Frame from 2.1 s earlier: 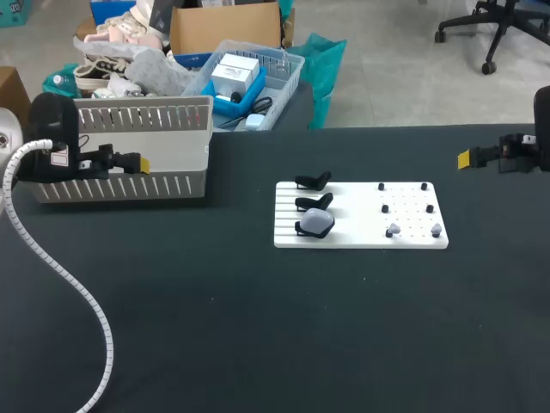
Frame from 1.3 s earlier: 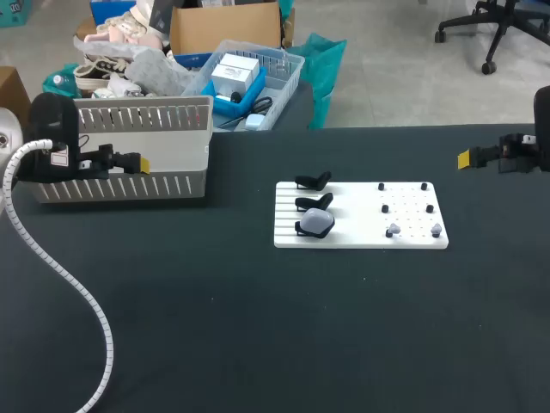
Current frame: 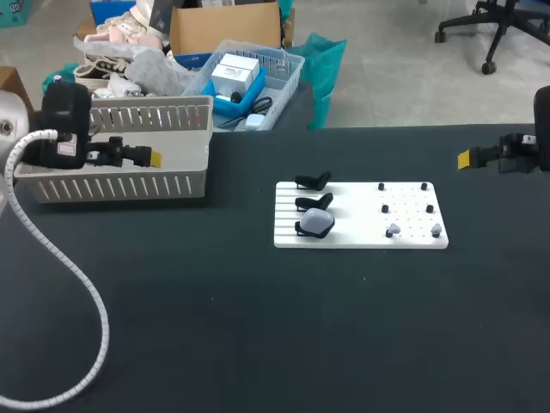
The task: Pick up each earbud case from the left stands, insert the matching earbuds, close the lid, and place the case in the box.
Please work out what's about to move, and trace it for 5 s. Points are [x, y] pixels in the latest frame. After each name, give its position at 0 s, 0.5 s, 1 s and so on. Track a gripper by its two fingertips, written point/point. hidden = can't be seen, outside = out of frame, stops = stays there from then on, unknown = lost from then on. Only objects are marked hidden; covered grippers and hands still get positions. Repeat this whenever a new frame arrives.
robot's left gripper: [122, 163]/[159, 163] [155, 150]/[179, 171] [194, 155]/[204, 187] [237, 165]/[238, 201] [262, 179]/[263, 214] [279, 192]/[281, 221] [291, 202]/[294, 227] [298, 210]/[301, 231] [305, 211]/[308, 228] [307, 213]/[310, 229] [310, 216]/[312, 231]

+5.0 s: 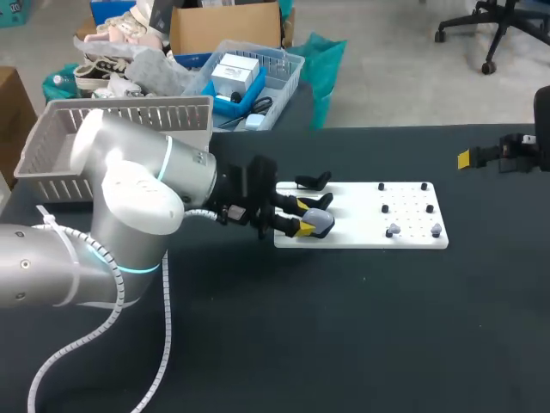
lavender earbud case: [316, 221] [315, 214] [312, 194] [315, 185] [329, 199] [337, 199] [339, 200] [328, 200] [295, 202] [312, 204] [328, 207]
robot's left gripper: [310, 216]/[312, 231] [310, 215]/[312, 226] [305, 188]/[307, 198] [312, 186]/[312, 199] [324, 199]/[325, 213] [333, 195]/[334, 208] [335, 197]/[337, 210] [314, 193]/[317, 206] [291, 200]/[294, 214] [322, 205]/[323, 218] [326, 204]/[328, 217]
robot's right gripper: [462, 164]/[499, 167] [462, 164]/[499, 167] [462, 164]/[499, 167] [462, 164]/[499, 167] [462, 164]/[499, 167] [462, 164]/[499, 167] [462, 164]/[499, 167] [462, 164]/[499, 167] [463, 172]/[500, 174] [461, 204]/[498, 200] [417, 220]/[455, 207]

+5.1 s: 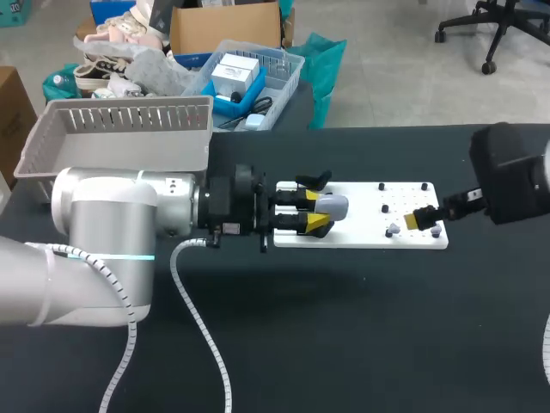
robot's right gripper: [410, 223]/[449, 210] [370, 230]/[411, 215] [358, 231]/[400, 215] [345, 231]/[387, 215] [338, 229]/[380, 213] [337, 222]/[380, 208] [337, 222]/[379, 208] [339, 219]/[382, 206] [338, 214]/[381, 200] [353, 198]/[397, 185] [411, 199]/[459, 188]

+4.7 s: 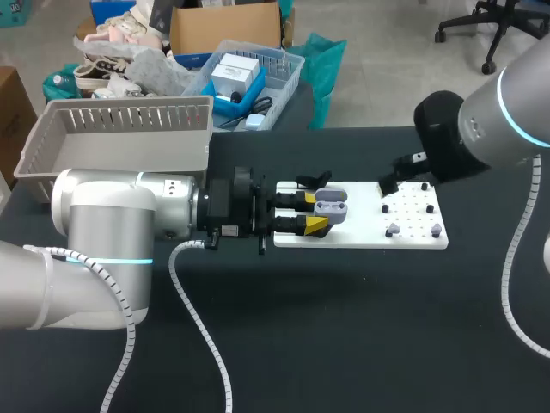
robot's right gripper: [382, 192]/[427, 181] [421, 211]/[469, 197] [425, 230]/[464, 216] [428, 233]/[454, 223] [429, 235]/[450, 227] [432, 233]/[446, 227] [437, 232]/[444, 229] [432, 222]/[439, 218] [423, 193]/[431, 188] [397, 193]/[405, 188] [369, 191]/[376, 186]

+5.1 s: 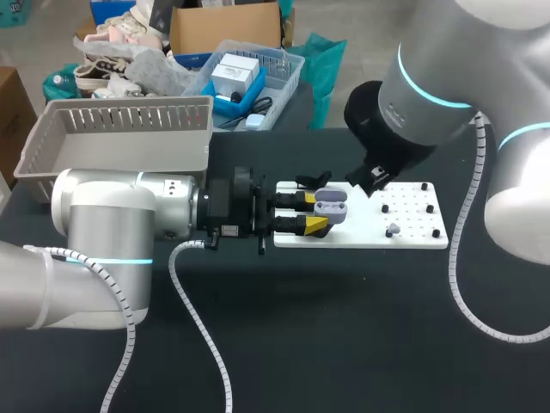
lavender earbud: hidden hidden [367, 186] [353, 188] [351, 188] [348, 192] [347, 194] [348, 194] [349, 193] [354, 194] [352, 190]
robot's right gripper: [370, 190]/[377, 186] [370, 191]/[377, 186] [361, 191]/[370, 189] [350, 193]/[359, 191] [347, 193]/[357, 190] [341, 191]/[351, 189] [345, 201]/[354, 200] [350, 198]/[360, 197] [347, 195]/[357, 195] [351, 199]/[360, 199] [353, 190]/[362, 192]

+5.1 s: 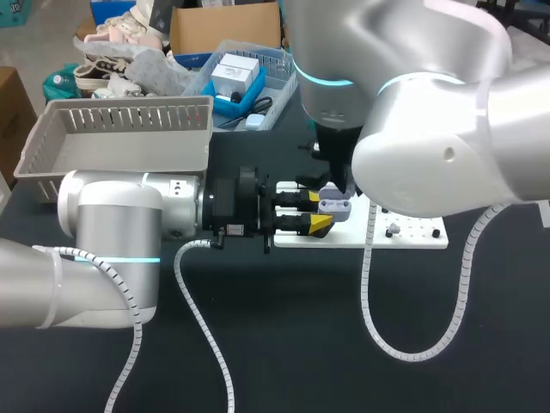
lavender earbud: [351, 189] [346, 192] [343, 196] [342, 198] [341, 201] stops
robot's right gripper: [351, 190]/[360, 192] [348, 192]/[357, 194] [344, 195]/[353, 197] [345, 198]/[354, 199] [345, 199]/[354, 200] [344, 201]/[353, 202] [344, 202]/[353, 203] [331, 196]/[355, 199] [374, 166]/[397, 175] [382, 181]/[423, 197] [399, 195]/[423, 203]

